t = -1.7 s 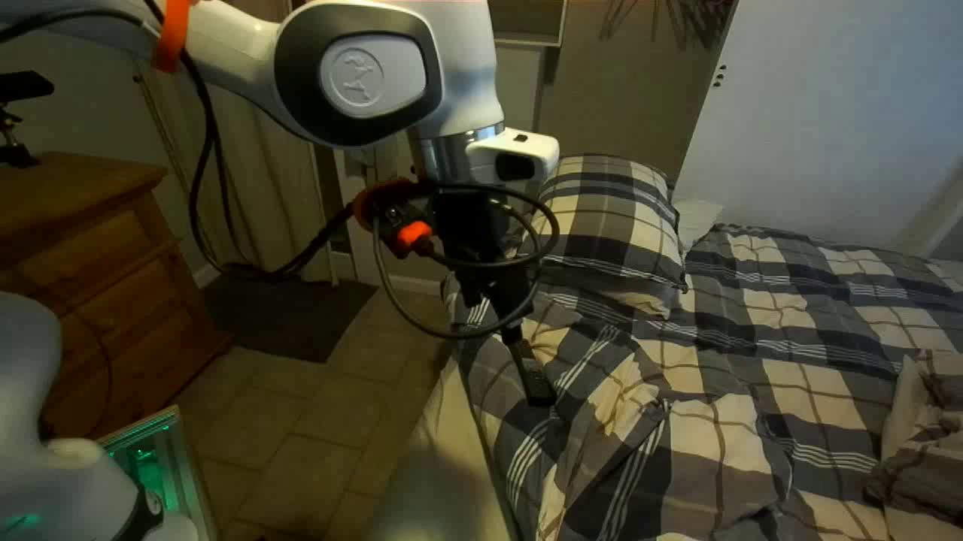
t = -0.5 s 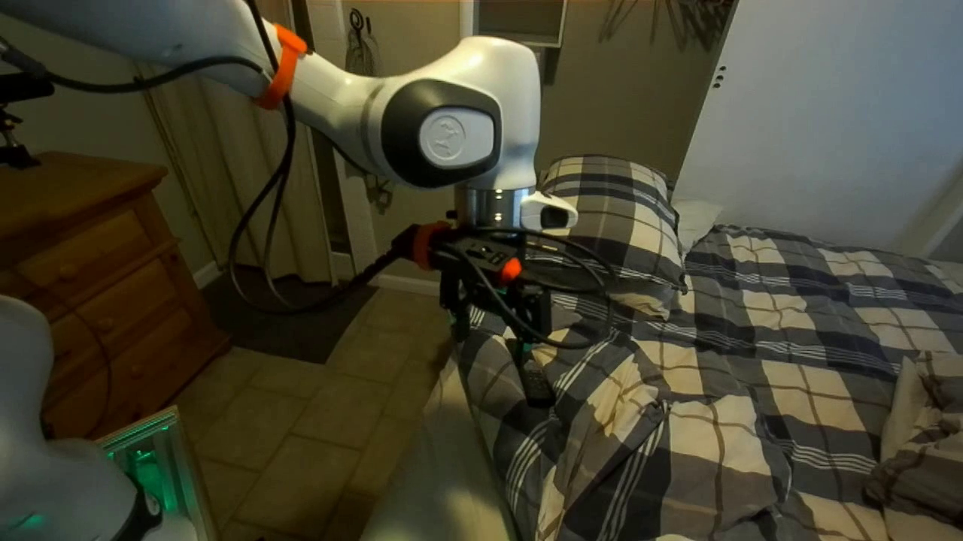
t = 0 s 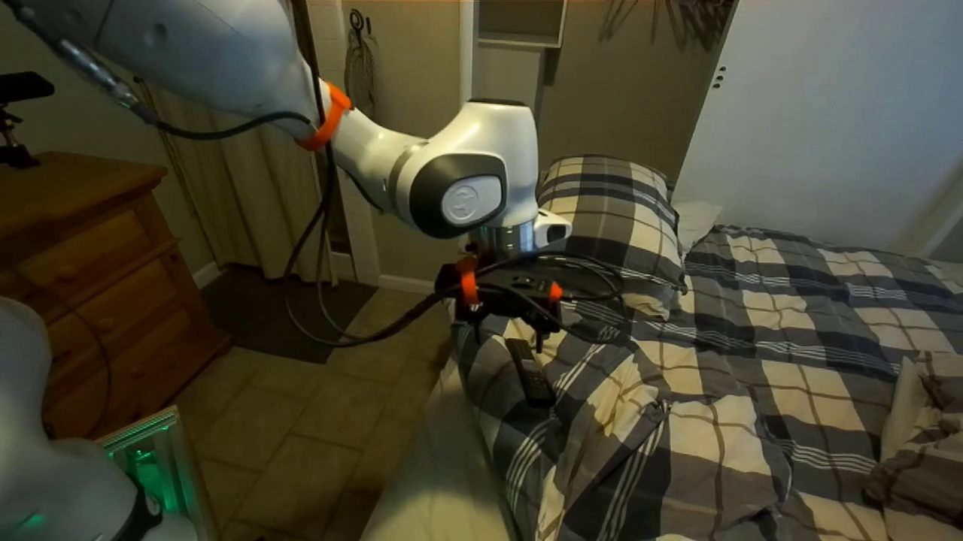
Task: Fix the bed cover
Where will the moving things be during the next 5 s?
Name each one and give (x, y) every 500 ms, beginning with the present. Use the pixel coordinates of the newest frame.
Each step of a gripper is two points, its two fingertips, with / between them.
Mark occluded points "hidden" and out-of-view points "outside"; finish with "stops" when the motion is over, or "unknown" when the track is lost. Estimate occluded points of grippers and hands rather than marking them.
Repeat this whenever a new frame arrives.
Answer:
gripper: (540, 350)/(485, 342) (542, 341)/(489, 336) (542, 340)/(489, 336) (542, 340)/(489, 335) (546, 339)/(493, 336) (553, 343)/(504, 346) (557, 349)/(513, 354) (559, 360)/(518, 366) (559, 366)/(520, 371) (549, 370)/(521, 373) (544, 373)/(522, 376)

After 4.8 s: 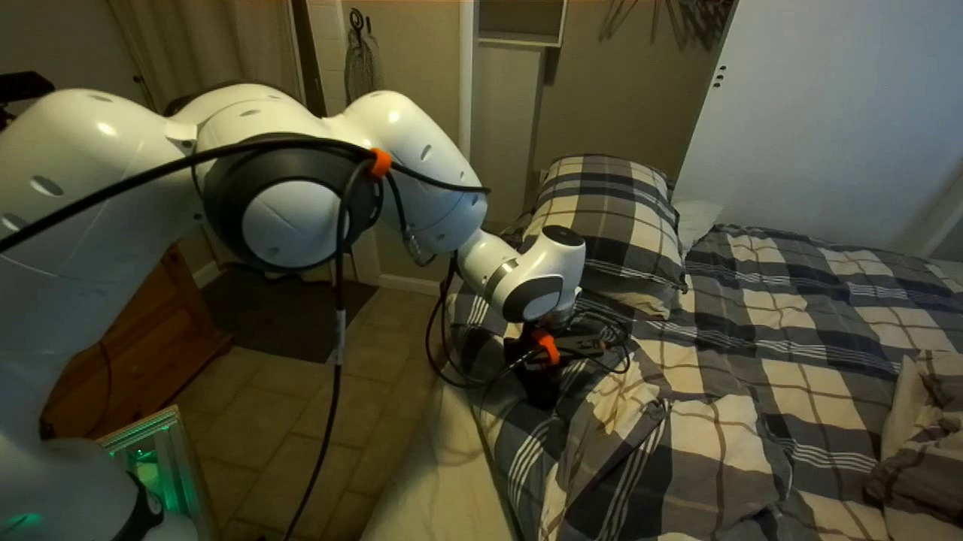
black remote control: (533, 376) (529, 374) (525, 371) (516, 373) (487, 394) (468, 421) (464, 442) (468, 459) (474, 478) stops
gripper: (549, 371)/(518, 375) (543, 374)/(521, 376) (539, 369)/(517, 371) (526, 371)/(502, 373) (499, 394)/(474, 395) (475, 423)/(449, 422) (474, 449)/(448, 446) (483, 459)/(457, 455) (499, 459)/(455, 452) (511, 436)/(463, 426) (571, 394)/(516, 377)

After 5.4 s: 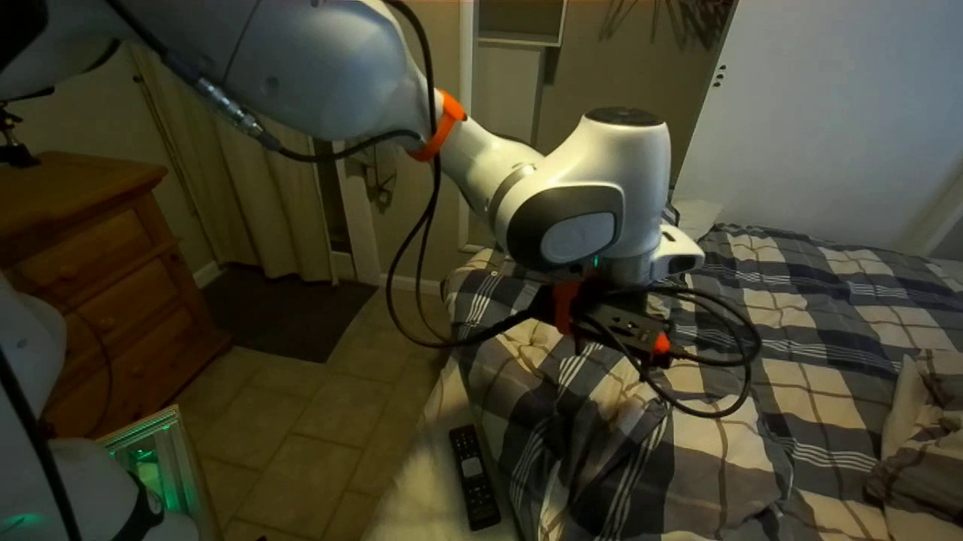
gripper: (644, 379)/(585, 355) (648, 378)/(589, 355) (682, 392)/(623, 362) (715, 408)/(663, 368) (731, 426)/(680, 387) (727, 437)/(680, 400) (714, 452)/(682, 423) (696, 442)/(688, 434) (688, 436)/(687, 435) (646, 442)/(644, 441) (578, 469)/(576, 467)

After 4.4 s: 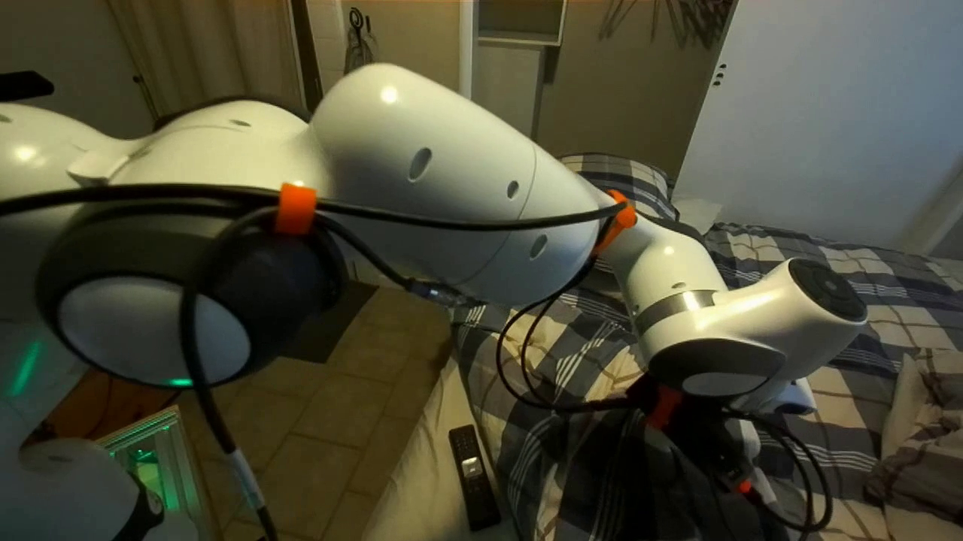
plaid bed cover: (709, 389) (700, 391) (692, 394) (683, 396) (675, 399) stops
gripper: (660, 440)/(658, 438) (589, 459)/(587, 457) (524, 521)/(522, 518) outside outside outside outside outside (482, 485)/(432, 418) (507, 445)/(467, 382) (497, 440)/(466, 375)

